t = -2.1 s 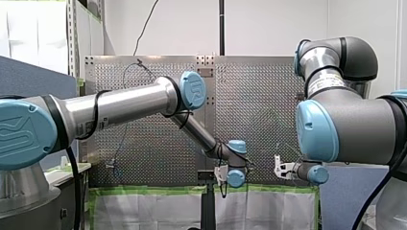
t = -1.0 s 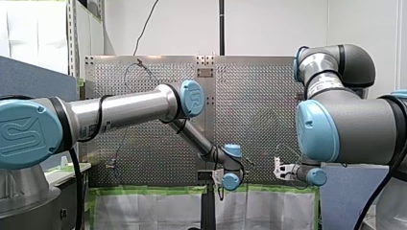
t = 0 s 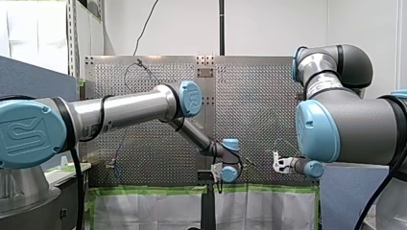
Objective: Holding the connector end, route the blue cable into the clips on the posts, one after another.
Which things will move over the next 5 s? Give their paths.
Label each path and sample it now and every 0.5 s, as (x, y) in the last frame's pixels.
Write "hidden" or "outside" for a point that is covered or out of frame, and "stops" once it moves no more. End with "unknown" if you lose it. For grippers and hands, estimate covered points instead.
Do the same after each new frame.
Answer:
robot's left gripper: (239, 162) (235, 159) (235, 161) (236, 167) (242, 164) (246, 169) (249, 163) (250, 167) (251, 166) (251, 166) (252, 159)

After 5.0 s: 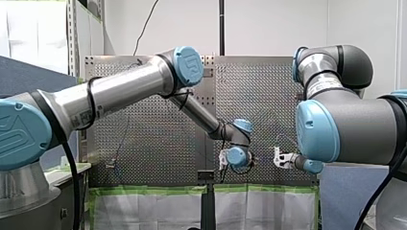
blue cable: (179, 126) (179, 126) (179, 126) (179, 126) (179, 126) (179, 126) (179, 126) (179, 126) (180, 123) (183, 119) (185, 115)
robot's left gripper: (252, 159) (249, 142) (244, 133) (237, 124) (228, 112) (218, 102) (209, 94) (200, 83) (195, 101) (186, 124) (173, 141)
robot's right gripper: (280, 157) (281, 157) (281, 157) (280, 157) (279, 157) (279, 157) (279, 157) (282, 157) (286, 155) (288, 147) (291, 131)

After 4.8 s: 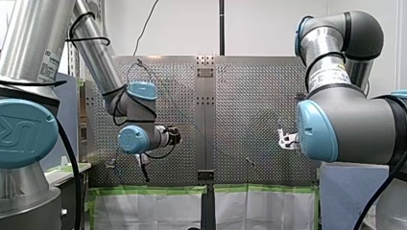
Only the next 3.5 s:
robot's left gripper: (178, 134) (167, 146) stops
robot's right gripper: (290, 138) (290, 119) (287, 121) stops

